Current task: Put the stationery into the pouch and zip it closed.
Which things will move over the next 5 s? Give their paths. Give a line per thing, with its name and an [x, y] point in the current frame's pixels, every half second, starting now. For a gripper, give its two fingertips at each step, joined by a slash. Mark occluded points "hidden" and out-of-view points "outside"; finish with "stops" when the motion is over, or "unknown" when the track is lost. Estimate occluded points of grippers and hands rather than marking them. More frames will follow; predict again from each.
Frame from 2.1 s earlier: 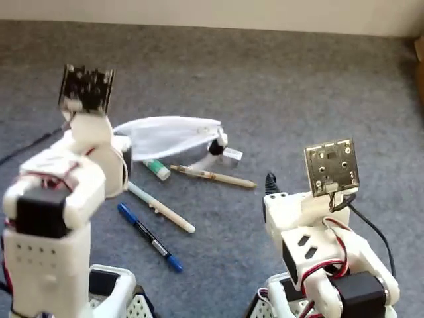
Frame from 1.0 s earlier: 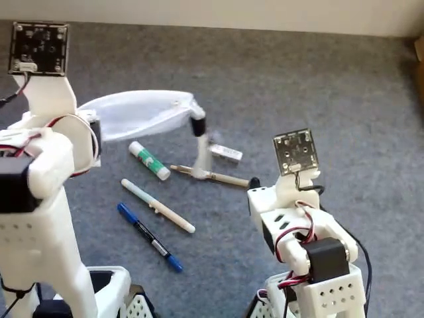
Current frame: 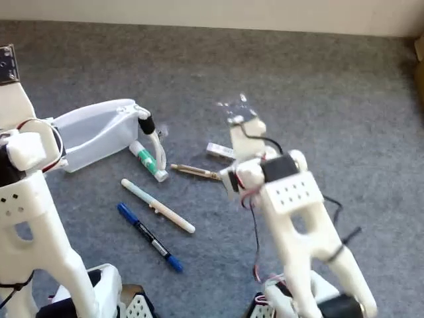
white eraser: [225, 153] hidden hidden hidden hidden hidden hidden [184, 131] [133, 105] [104, 96] [88, 97]
right gripper: [231, 176]/[253, 171] [213, 160]/[237, 147] [211, 158]/[235, 144] [219, 158]/[229, 145] [219, 153]/[230, 143] [218, 147]/[231, 141] [208, 141]/[222, 137] [182, 134]/[198, 130] [120, 105]/[141, 99] [89, 95]/[111, 88] [72, 94]/[93, 86]

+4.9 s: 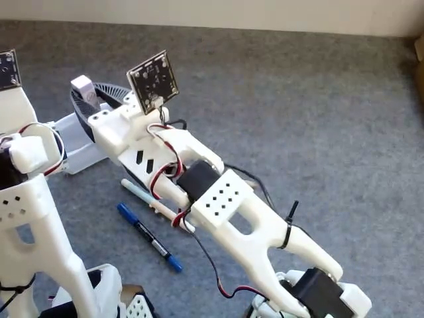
white eraser: [87, 94] [91, 108] hidden hidden hidden hidden hidden hidden hidden hidden hidden
right gripper: [72, 91]/[93, 84] [75, 106]/[94, 96] [84, 113]/[104, 99] [95, 118]/[116, 100] [126, 136]/[147, 118] [161, 157]/[184, 139] [189, 175]/[212, 159] [191, 179]/[209, 164] [196, 180]/[209, 167] [203, 175]/[211, 168] [208, 156]/[217, 152]

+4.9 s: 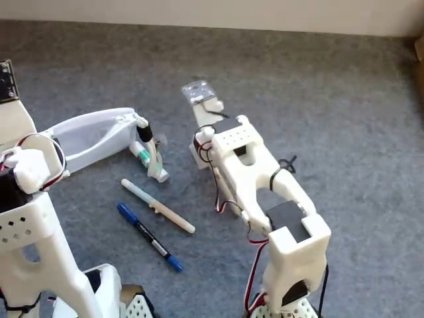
tan pen: [219, 178] [215, 154] [213, 141] [191, 144] [151, 139] [108, 131] hidden hidden hidden hidden hidden
right gripper: [209, 161]/[217, 157] [206, 136]/[216, 134] [206, 113]/[220, 112] [184, 115]/[198, 114] [140, 121]/[157, 115] [92, 127]/[112, 115] [82, 125]/[102, 110] [80, 121]/[100, 102] [79, 117]/[99, 95] [83, 113]/[102, 93] [107, 134]/[128, 114]

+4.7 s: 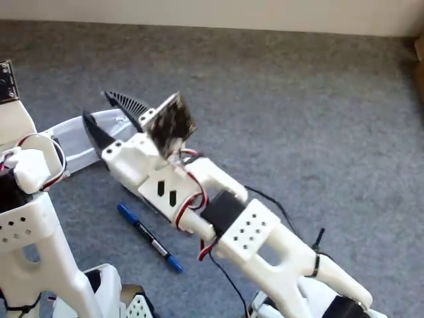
pastel blue and pink pen: hidden hidden [158, 205] [158, 205] [159, 205] [180, 215] [197, 223] [203, 225] [202, 225] hidden hidden
right gripper: [84, 112]/[104, 92] [123, 148]/[144, 129] [161, 185]/[184, 166] [174, 213]/[195, 196] [177, 224]/[194, 210] [198, 233]/[211, 221] [214, 238]/[224, 226] [216, 237]/[226, 225] [202, 232]/[215, 219] [187, 224]/[201, 211] [186, 224]/[199, 212]

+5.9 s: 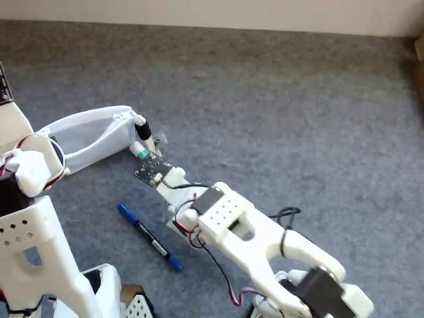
pastel blue and pink pen: hidden [179, 198] [160, 148] [141, 107] [123, 74] [82, 87] [72, 104] [77, 112] [90, 131] [90, 131] hidden
right gripper: [185, 223]/[195, 213] [165, 196]/[177, 187] [144, 145]/[162, 138] [126, 104]/[147, 98] [109, 72]/[132, 63] [67, 82]/[86, 73] [58, 99]/[74, 89] [61, 105]/[76, 96] [69, 121]/[81, 111] [70, 122]/[83, 110] [74, 126]/[91, 104]

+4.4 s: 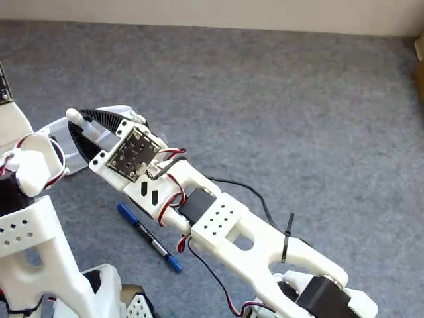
white mesh zipper pouch: [90, 138] [90, 139] [80, 139] [64, 139] stops
left gripper: [50, 140]/[56, 146] [50, 140]/[56, 146] [40, 143]/[46, 148] [24, 147]/[29, 152] stops
right gripper: [69, 121]/[81, 111] [73, 125]/[89, 105] [94, 117]/[114, 94] [127, 106]/[152, 87] [136, 158]/[161, 139] [138, 216]/[159, 198] [138, 234]/[156, 218] [137, 235]/[155, 220] [138, 235]/[153, 223] [144, 232]/[153, 223] [160, 224]/[169, 215]

